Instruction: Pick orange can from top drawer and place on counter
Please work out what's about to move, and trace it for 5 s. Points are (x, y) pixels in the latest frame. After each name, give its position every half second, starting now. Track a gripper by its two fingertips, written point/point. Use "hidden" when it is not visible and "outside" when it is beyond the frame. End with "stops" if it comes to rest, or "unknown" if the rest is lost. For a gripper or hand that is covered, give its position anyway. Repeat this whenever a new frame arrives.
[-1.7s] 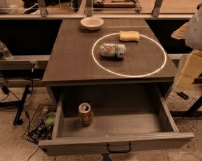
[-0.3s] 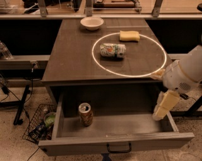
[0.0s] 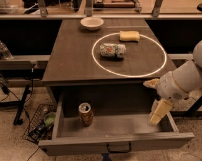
orange can: (86, 114) (86, 114) (86, 114) (86, 114) (86, 114) (86, 114) (86, 114) (85, 115) (83, 115) (82, 116) (90, 114)
robot gripper: (144, 84)/(151, 125) (143, 83)/(150, 125) (135, 85)/(139, 125) (124, 89)/(124, 126) (115, 95)/(114, 129) (107, 97)/(105, 131) (100, 97)/(96, 131) (92, 99)/(87, 129) (83, 103)/(78, 125) (75, 105)/(71, 122) (84, 104)/(81, 117)

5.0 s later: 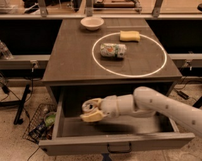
orange can: (90, 114) (109, 111) (118, 102) (122, 90) (126, 78) (131, 56) (137, 40) (140, 45) (141, 52) stops
robot gripper: (84, 104)/(81, 117) (102, 101)/(99, 115) (111, 92)/(107, 106) (114, 79)/(111, 93) (118, 67)/(114, 81) (122, 45)/(118, 58) (128, 29)/(125, 41) (133, 34)/(129, 43) (135, 41)/(132, 48) (136, 41)/(133, 48) (144, 39)/(136, 52)

